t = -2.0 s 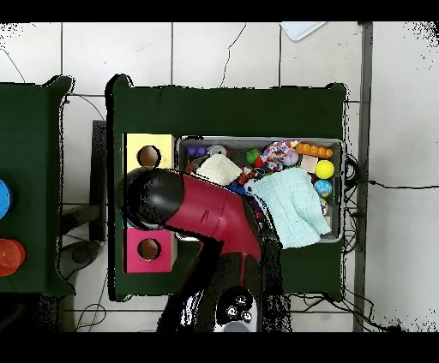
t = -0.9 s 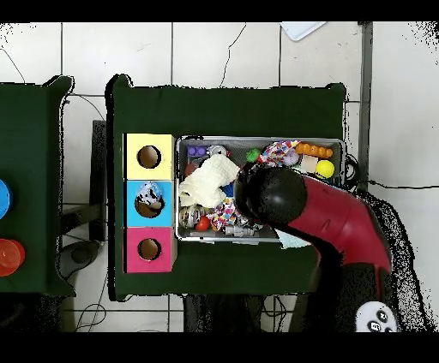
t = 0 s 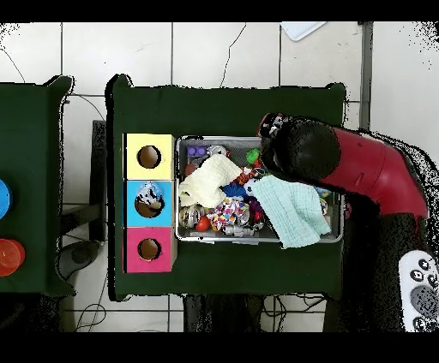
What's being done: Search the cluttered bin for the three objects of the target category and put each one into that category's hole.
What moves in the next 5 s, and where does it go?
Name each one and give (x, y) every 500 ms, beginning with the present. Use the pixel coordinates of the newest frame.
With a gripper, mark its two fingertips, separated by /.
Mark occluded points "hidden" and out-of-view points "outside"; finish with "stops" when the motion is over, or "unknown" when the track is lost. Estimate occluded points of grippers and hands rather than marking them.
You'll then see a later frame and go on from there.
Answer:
gripper: (280, 121)/(295, 128) (270, 105)/(286, 111) (230, 109)/(246, 114) (203, 116)/(219, 119) (215, 130)/(230, 133) (213, 133)/(227, 137) (206, 132)/(220, 136) (216, 127)/(229, 131) (206, 138)/(219, 142) (189, 147)/(201, 151) (204, 144)/(216, 148)

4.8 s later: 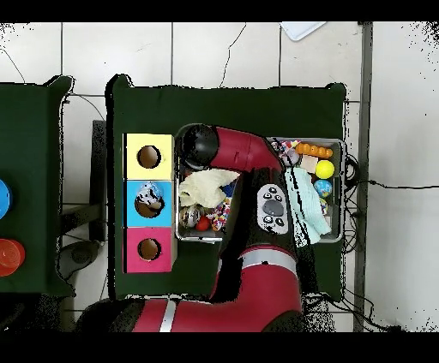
gripper: (197, 143)/(210, 147) (208, 153)/(220, 157) (199, 156)/(211, 160) (191, 155)/(203, 160) (194, 159)/(205, 163) (215, 166)/(226, 171) (237, 168)/(248, 173) (240, 172)/(252, 177) (222, 172)/(235, 178) (216, 158)/(230, 165) (230, 140)/(243, 147)

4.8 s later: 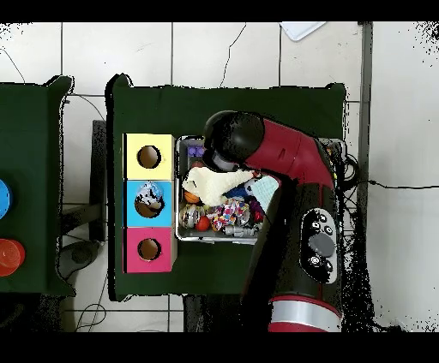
cream cloth: (215, 185) (215, 185) (215, 185) (215, 185) (214, 184) (208, 184) (206, 184) (211, 192) (223, 197) (231, 194) (229, 192)
gripper: (224, 144)/(237, 151) (234, 144)/(246, 151) (223, 159)/(235, 165) (222, 169)/(234, 173) (222, 171)/(234, 174) (214, 168)/(214, 168) (214, 167)/(214, 167) (218, 181)/(218, 181) (230, 179)/(230, 179) (242, 174)/(243, 174) (235, 176)/(250, 181)

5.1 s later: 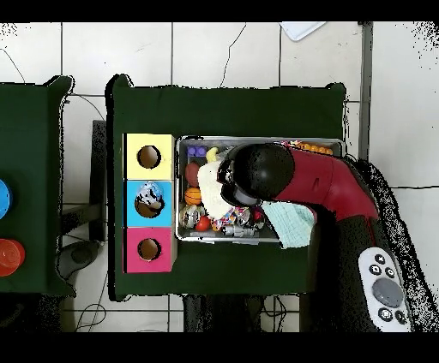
gripper: (234, 176)/(249, 181) (222, 183)/(236, 188) (232, 163)/(247, 167) (249, 136)/(264, 140) (245, 141)/(258, 145) (235, 153)/(247, 157) (230, 157)/(243, 160) (223, 165)/(235, 169) (220, 164)/(232, 167) (221, 160)/(234, 163) (225, 159)/(238, 161)

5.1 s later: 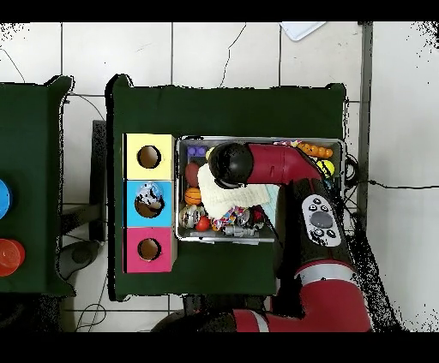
cream cloth: (228, 191) (228, 191) (230, 190) (230, 190) (231, 187) (232, 178) (230, 167) (222, 182) (225, 180) (221, 181) (218, 183)
crushed blue-white plastic bottle: hidden hidden hidden hidden hidden hidden hidden hidden (217, 143) hidden (204, 150)
gripper: (226, 160)/(240, 162) (228, 165)/(241, 167) (235, 168)/(240, 169) (237, 165)/(237, 165) (240, 165)/(240, 165) (244, 163)/(244, 163) (243, 154)/(243, 154) (236, 170)/(236, 170) (233, 156)/(233, 156) (227, 179)/(227, 179) (229, 215)/(229, 215)

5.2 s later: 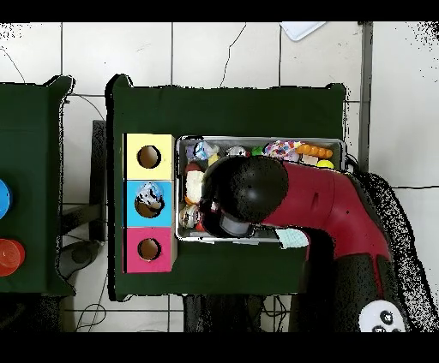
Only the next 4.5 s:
gripper: (232, 210)/(232, 210) (237, 165)/(237, 165) (222, 163)/(222, 163) (208, 145)/(223, 148) (222, 132)/(236, 135) (223, 134)/(237, 138) (206, 135)/(219, 138) (208, 139)/(221, 142) (217, 148)/(229, 152) (195, 149)/(209, 152)

